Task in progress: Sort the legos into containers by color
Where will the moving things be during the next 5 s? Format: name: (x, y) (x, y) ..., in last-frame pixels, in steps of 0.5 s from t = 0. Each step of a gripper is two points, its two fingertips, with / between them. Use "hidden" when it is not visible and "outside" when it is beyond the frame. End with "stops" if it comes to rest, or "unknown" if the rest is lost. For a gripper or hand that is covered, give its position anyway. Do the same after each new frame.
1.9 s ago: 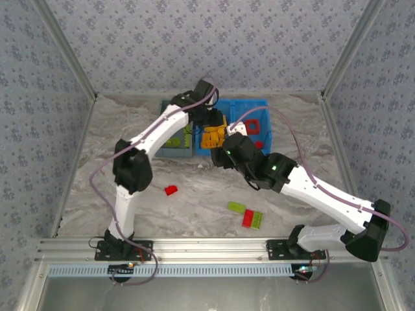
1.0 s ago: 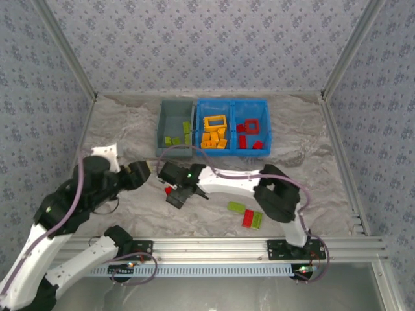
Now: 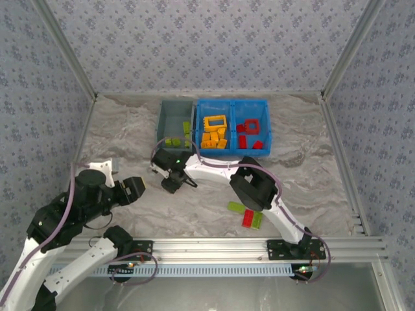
green lego brick: (236, 207) (236, 207) (236, 207) (236, 207) (236, 207) (236, 207) (236, 207) (236, 207) (227, 195) (204, 166) (180, 136)
robot's left gripper: (131, 185)/(144, 181) (136, 195)/(149, 189) (181, 183)/(196, 178) (217, 178)/(233, 182) (214, 181)/(230, 187) (223, 198)/(233, 214) (236, 197)/(236, 216) (238, 202)/(237, 216) (238, 204)/(238, 211) (214, 175)/(217, 181) (177, 130)/(183, 132)
robot's right gripper: (170, 187)/(176, 179) (183, 178)/(187, 174) (242, 138)/(249, 138) (249, 139)/(256, 139) (250, 130)/(261, 131) (265, 173)/(283, 177) (273, 184)/(292, 191) (276, 181)/(295, 188) (276, 181)/(295, 188) (265, 172)/(282, 176) (197, 175)/(213, 166)

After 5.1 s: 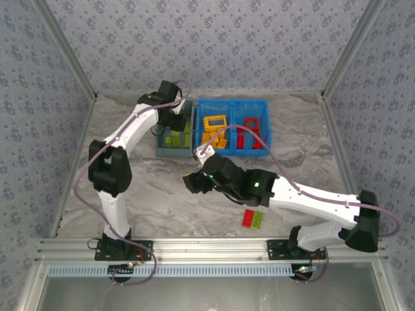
long red lego brick: (248, 218) (248, 218) (248, 218) (248, 218) hidden (248, 218) (248, 218) hidden hidden (252, 143) (250, 143)
green lego brick: (257, 220) (257, 220) (257, 220) hidden hidden hidden hidden (259, 212) stops
robot's left gripper: (176, 126)/(181, 127) (175, 124)/(182, 124) (171, 126)/(183, 126) (186, 134)/(202, 137) (195, 194)/(209, 204) (200, 197)/(213, 208) (193, 208)/(206, 216) (186, 208)/(200, 214) (196, 178)/(215, 184) (204, 168)/(225, 173) (207, 168)/(227, 173)
robot's right gripper: (187, 175)/(204, 165) (188, 169)/(206, 161) (212, 178)/(230, 174) (232, 213)/(254, 216) (229, 222)/(250, 231) (237, 217)/(255, 225) (239, 218)/(252, 223) (240, 217)/(247, 218) (252, 155)/(260, 157) (249, 144)/(256, 145) (247, 143)/(253, 144)

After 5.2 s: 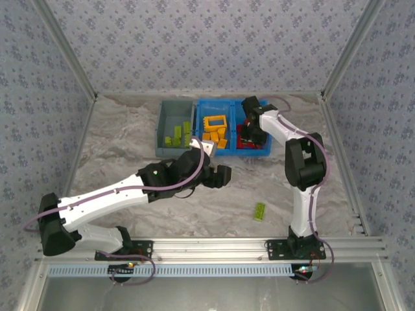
green lego brick: (259, 212) (259, 212) (259, 212) (259, 212) (259, 212) (259, 212) (258, 210) (234, 191) (189, 152) (168, 132) (168, 130)
robot's left gripper: (207, 166)/(228, 171) (223, 150)/(245, 156) (225, 154)/(246, 161) (242, 193)/(260, 200) (249, 208)/(266, 215) (253, 210)/(264, 214) (253, 208)/(261, 212) (231, 182)/(238, 183) (177, 135)/(184, 135) (169, 119)/(175, 119) (168, 121)/(175, 121)
robot's right gripper: (246, 142)/(253, 143) (244, 141)/(254, 143) (249, 127)/(262, 129) (283, 145)/(303, 152) (291, 161)/(309, 167) (289, 164)/(307, 170) (287, 165)/(305, 172) (270, 159)/(284, 161) (209, 153)/(224, 149) (184, 137)/(199, 132) (183, 131)/(198, 127)

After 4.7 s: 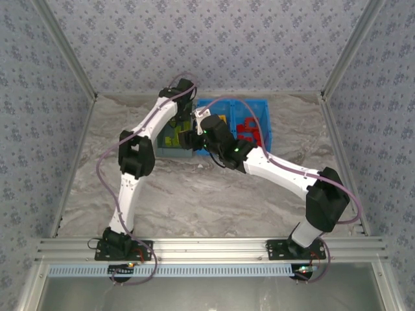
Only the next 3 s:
robot's left gripper: (169, 118)/(175, 118) (166, 121)/(176, 122) (166, 116)/(178, 117) (125, 161)/(150, 152) (107, 167)/(132, 157) (103, 165)/(126, 157) (112, 159)/(134, 154)
robot's right gripper: (181, 134)/(197, 129) (184, 130)/(199, 125) (194, 128)/(210, 124) (248, 137)/(273, 138) (291, 148)/(316, 157) (289, 155)/(312, 162) (283, 151)/(306, 154)

